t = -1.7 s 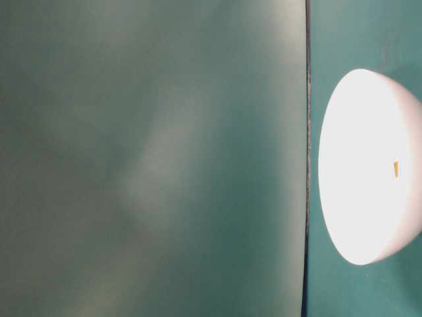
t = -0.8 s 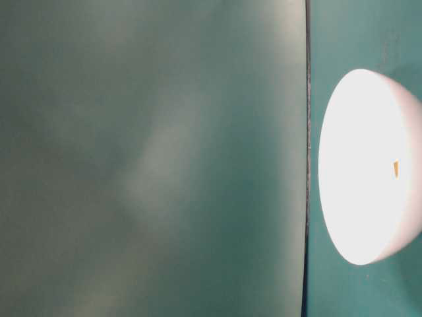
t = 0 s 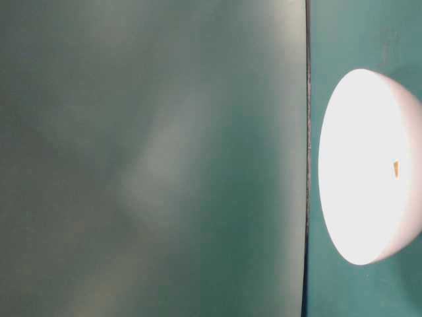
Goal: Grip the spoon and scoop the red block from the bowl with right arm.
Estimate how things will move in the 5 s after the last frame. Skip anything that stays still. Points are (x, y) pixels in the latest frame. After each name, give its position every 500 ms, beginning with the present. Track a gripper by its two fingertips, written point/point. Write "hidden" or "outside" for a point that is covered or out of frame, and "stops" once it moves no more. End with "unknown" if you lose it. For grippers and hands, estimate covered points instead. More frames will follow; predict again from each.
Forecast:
red plastic spoon: hidden (410, 21) (367, 28) (298, 43) (231, 75) hidden hidden hidden hidden hidden hidden
robot's right gripper: outside outside outside outside outside (139, 13)/(159, 27) outside outside outside outside outside

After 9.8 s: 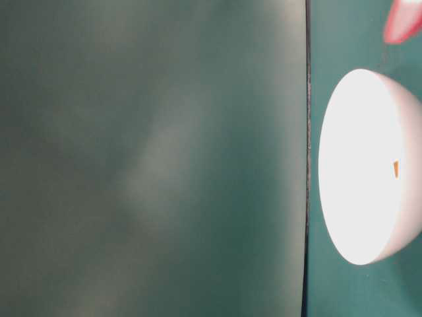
red plastic spoon: (404, 20) (331, 48) (242, 77) (284, 79) (306, 87) (348, 90) (368, 97) (372, 128) (369, 153) (368, 163) (371, 163)
small red block: (404, 170) (404, 170) (404, 170) (404, 170) (404, 170) (404, 170) (403, 173) (395, 195) (385, 215) (379, 221) (380, 218)
robot's right gripper: outside outside outside outside/(221, 15) (232, 37)/(242, 37) (284, 44)/(286, 42) (309, 63)/(307, 60) (315, 90)/(311, 84) (310, 116)/(307, 108) (304, 133)/(302, 124) (318, 129)/(314, 119)

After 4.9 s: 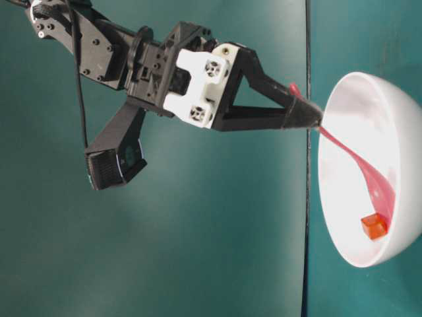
red plastic spoon: (367, 170) (385, 138) (386, 127) (383, 135) (377, 139) (346, 137) (286, 140) (235, 144) (211, 143) (187, 143) (187, 142)
small red block: (375, 227) (398, 191) (398, 178) (390, 180) (380, 182) (347, 179) (285, 184) (233, 190) (209, 189) (185, 188) (186, 187)
robot's right gripper: (315, 131)/(311, 121) (350, 101)/(342, 93) (357, 84)/(349, 77) (350, 78)/(343, 73) (350, 79)/(343, 73) (307, 75)/(306, 71) (241, 61)/(250, 61) (186, 72)/(203, 73) (161, 75)/(182, 75) (131, 69)/(155, 69) (132, 68)/(156, 68)

